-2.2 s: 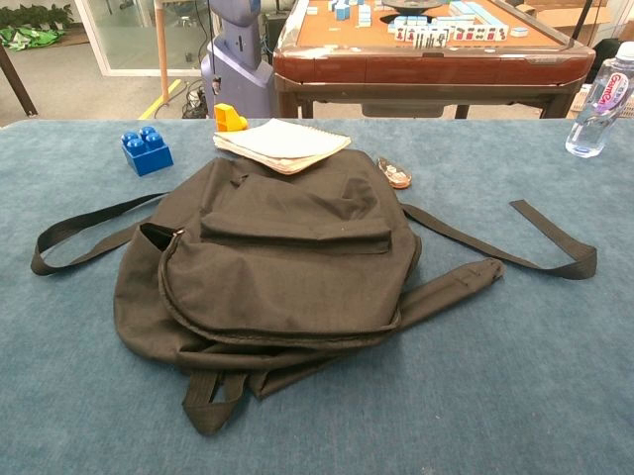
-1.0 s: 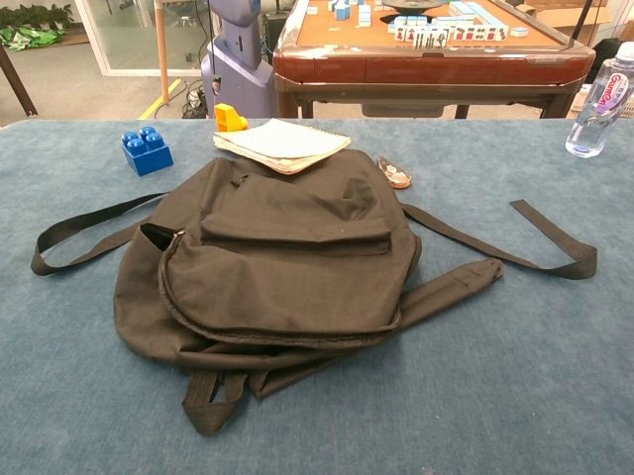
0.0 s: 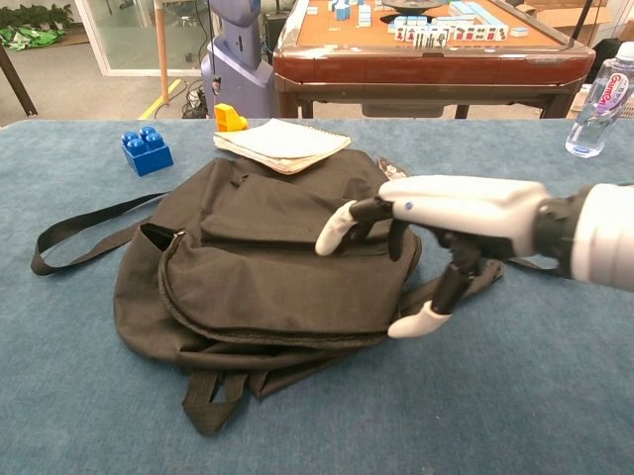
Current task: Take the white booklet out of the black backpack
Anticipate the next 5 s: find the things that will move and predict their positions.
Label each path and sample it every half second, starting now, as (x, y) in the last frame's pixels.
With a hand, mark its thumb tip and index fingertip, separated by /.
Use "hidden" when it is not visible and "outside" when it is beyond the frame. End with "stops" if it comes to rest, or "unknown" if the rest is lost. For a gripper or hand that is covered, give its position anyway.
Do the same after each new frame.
black backpack: (267, 265) (267, 265) (266, 264) (266, 265) (276, 241) (279, 231) stops
left robot hand: outside outside outside outside (0, 158)/(36, 79) (124, 207)/(165, 133) (220, 253)/(260, 189) (237, 271)/(270, 218) (238, 272)/(269, 219) (236, 276)/(267, 225) (234, 275)/(263, 226)
right robot hand: (389, 332)/(321, 252) (335, 362)/(273, 286) (311, 295)/(273, 235) (313, 218)/(300, 201) (346, 131)/(336, 117) (350, 99)/(342, 84) (353, 104)/(345, 89) (364, 108)/(355, 94) (353, 102)/(346, 90) (348, 103)/(342, 91) (357, 106)/(350, 94)

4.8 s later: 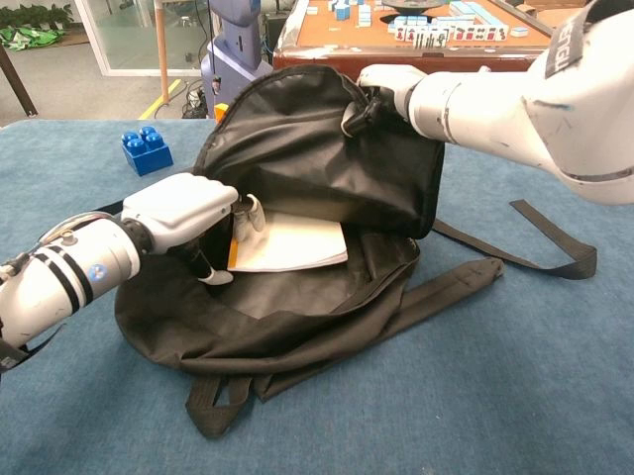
black backpack: (278, 235) (280, 234) (283, 231) (285, 227) (281, 218) (263, 226) (258, 236) (247, 261) (243, 273) stops
white booklet with yellow spine: (286, 224) (287, 221) (290, 214) (284, 197) (256, 161) (203, 140) (175, 104) (98, 72) (77, 84) (142, 155) (171, 199)
left robot hand: (232, 278)/(262, 230) (239, 264)/(261, 223) (250, 240)/(256, 219) (246, 201)/(240, 190) (211, 134)/(201, 119) (146, 84)/(132, 65) (118, 11)/(101, 0) outside outside (179, 100)/(168, 86) (213, 143)/(208, 120)
right robot hand: (353, 104)/(346, 93) (362, 107)/(355, 95) (369, 107)/(363, 96) (378, 106)/(372, 95) (382, 113)/(378, 102) (371, 118)/(369, 107) (367, 129)/(364, 117) (343, 196)/(340, 162) (375, 242)/(340, 172) (430, 198)/(390, 135) (490, 174)/(452, 114)

